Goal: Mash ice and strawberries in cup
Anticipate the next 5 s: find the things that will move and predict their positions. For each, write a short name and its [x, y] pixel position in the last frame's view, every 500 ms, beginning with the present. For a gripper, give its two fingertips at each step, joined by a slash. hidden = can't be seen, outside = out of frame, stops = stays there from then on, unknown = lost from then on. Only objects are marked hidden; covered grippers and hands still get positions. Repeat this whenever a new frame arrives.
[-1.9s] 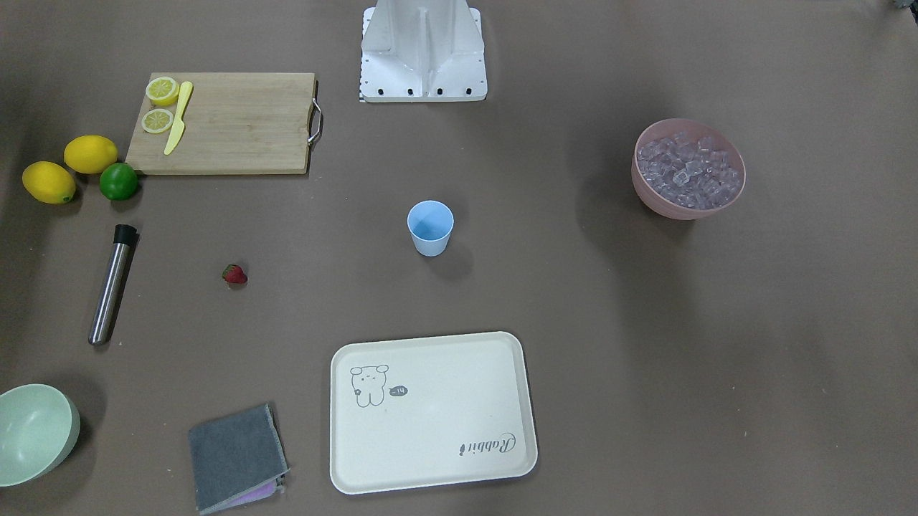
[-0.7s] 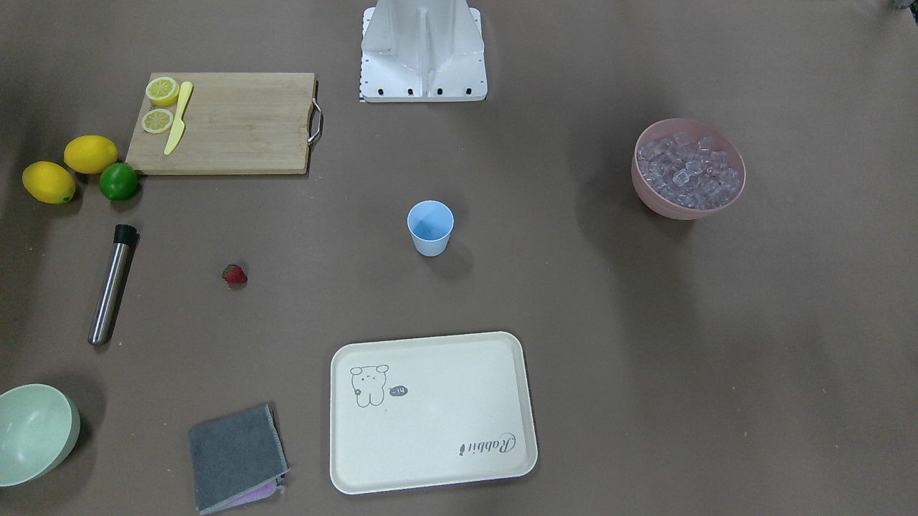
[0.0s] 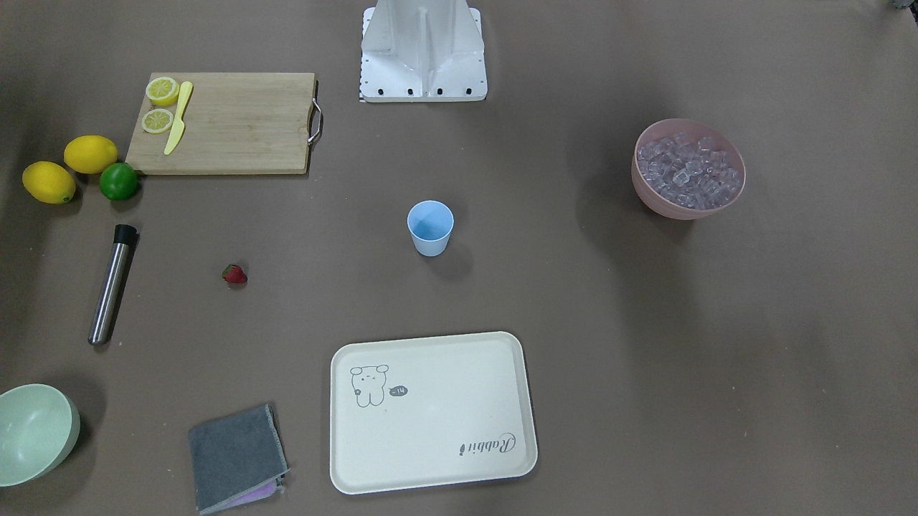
robot's left gripper: outside outside outside [910, 202]/[851, 185] [828, 174]/[771, 161] [750, 148]/[699, 137] [718, 153]/[677, 143] [710, 168]/[669, 158] [713, 178]/[672, 166] [709, 184]/[671, 172] [703, 189]/[667, 178]

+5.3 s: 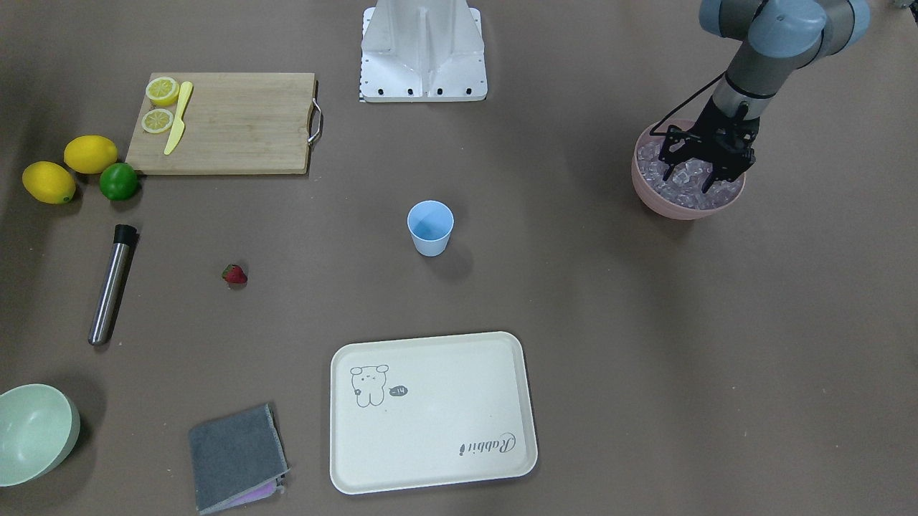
clear ice cube: [681, 178] [681, 178] [680, 179] [680, 179] [681, 173] [680, 166] [586, 172] [508, 179] [473, 190] [437, 201] [430, 216]
robot's left gripper: [699, 190]/[664, 178] [699, 188]/[664, 176] [697, 188]/[663, 176] [692, 187]/[663, 177] [687, 178]/[674, 174] [683, 173]/[669, 167] [587, 182]/[573, 174] [478, 184]/[463, 177] [438, 202]/[424, 197] [436, 211]/[421, 206] [432, 216]/[418, 211]

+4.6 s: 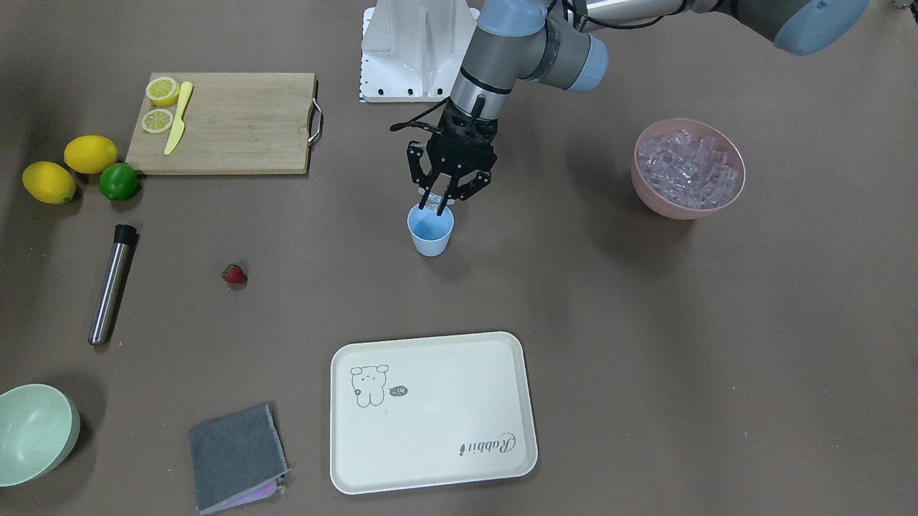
clear ice cube: [432, 202] [430, 218] [427, 234] stops
robot's left gripper: [436, 211]/[421, 206] [432, 217]/[418, 212] [443, 223]/[409, 211] [475, 214]/[428, 197] [611, 182]/[558, 167] [717, 158]/[663, 147] [751, 151]/[699, 141] [726, 151]/[683, 138] [719, 158]/[684, 146] [726, 155]/[693, 142] [724, 155]/[694, 142]

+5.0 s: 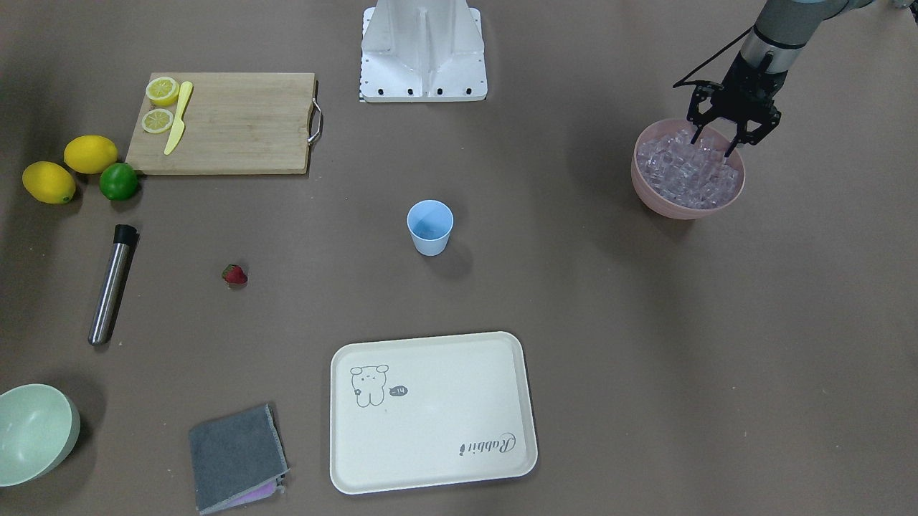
clear ice cube: [707, 145] [707, 145] [707, 145] [707, 147] [706, 148] [703, 149] [694, 149] [685, 149] [609, 167] [507, 189] [468, 198]
robot's left gripper: [724, 155]/[693, 142] [727, 153]/[697, 141] [722, 151]/[693, 138] [718, 150]/[693, 140] [718, 153]/[694, 144] [714, 153]/[697, 146] [711, 149]/[700, 144] [702, 148]/[690, 143] [615, 171]/[603, 164] [515, 194]/[504, 186] [450, 193]/[439, 186]

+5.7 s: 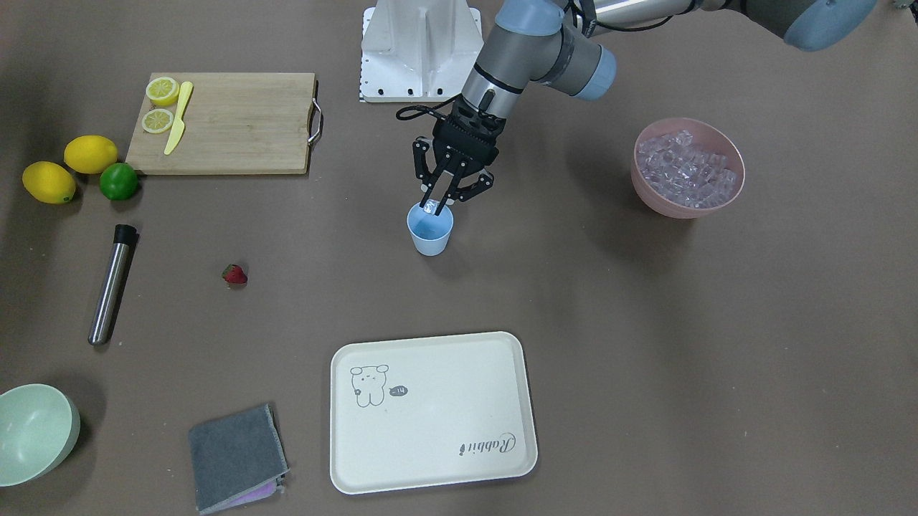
clear ice cube: [430, 208] [430, 224] stops
robot's left gripper: [434, 211]/[422, 204] [434, 217]/[417, 208] [448, 219]/[408, 199] [512, 186]/[463, 164] [643, 155]/[591, 142] [708, 147]/[655, 144] [712, 150]/[660, 142] [727, 154]/[680, 143] [718, 145]/[673, 134] [710, 142]/[672, 132] [700, 140]/[671, 132]

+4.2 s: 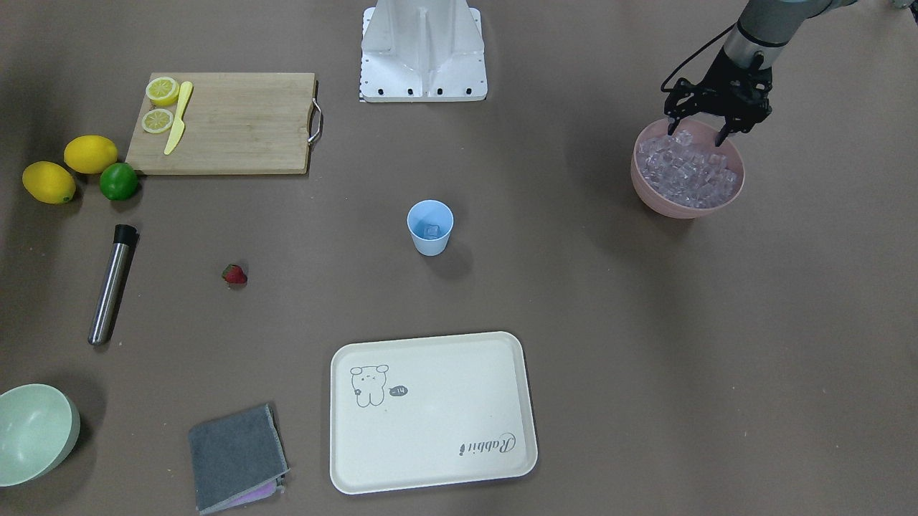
clear ice cube: [683, 139] [683, 139] [683, 139] [683, 139] [683, 139] [683, 139] [683, 140] [684, 140] [688, 139] [653, 148] [563, 175]
robot's left gripper: [714, 144]/[671, 133] [706, 141]/[674, 133] [700, 140]/[671, 132] [701, 142]/[672, 134] [701, 142]/[672, 134] [701, 142]/[673, 135] [698, 142]/[672, 135] [689, 140]/[678, 137] [693, 138]/[682, 135] [699, 154]/[686, 150] [597, 195]/[585, 188]

